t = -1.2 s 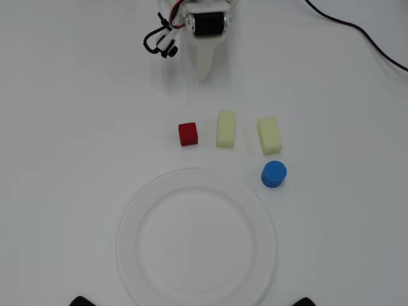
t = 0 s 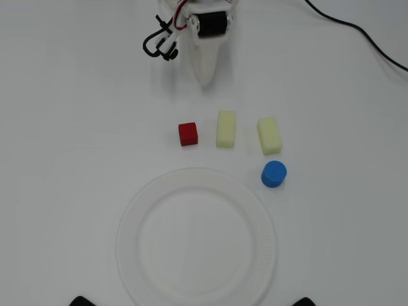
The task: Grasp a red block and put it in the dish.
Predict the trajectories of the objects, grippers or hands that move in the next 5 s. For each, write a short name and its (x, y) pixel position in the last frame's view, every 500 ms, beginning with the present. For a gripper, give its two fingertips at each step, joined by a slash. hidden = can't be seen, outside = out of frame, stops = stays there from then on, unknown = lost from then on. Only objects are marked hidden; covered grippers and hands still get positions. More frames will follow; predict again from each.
red block: (188, 134) (188, 134) (188, 134) (188, 134) (181, 126) (176, 122) (176, 122) (171, 126) (160, 136) (181, 153) (198, 190)
white gripper: (205, 85)/(205, 82) (203, 99)/(202, 95) (194, 131)/(194, 118) (191, 149)/(191, 125) (196, 132)/(191, 117) (193, 133)/(186, 115) (181, 138)/(177, 117) (171, 144)/(170, 123) (165, 151)/(164, 133) (193, 166)/(189, 149) (209, 203)/(203, 186)

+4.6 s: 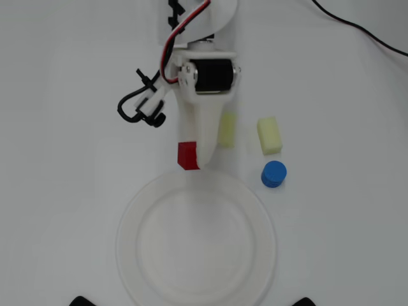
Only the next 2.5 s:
red block: (189, 156) (200, 198) (201, 184) (203, 187) (204, 191) (205, 193)
white plate: (196, 242) (196, 242) (198, 233) stops
white gripper: (203, 168)/(198, 152) (211, 212)/(205, 194) (214, 196)/(205, 180) (209, 154)/(202, 142) (203, 112)/(200, 104) (198, 78)/(198, 73)

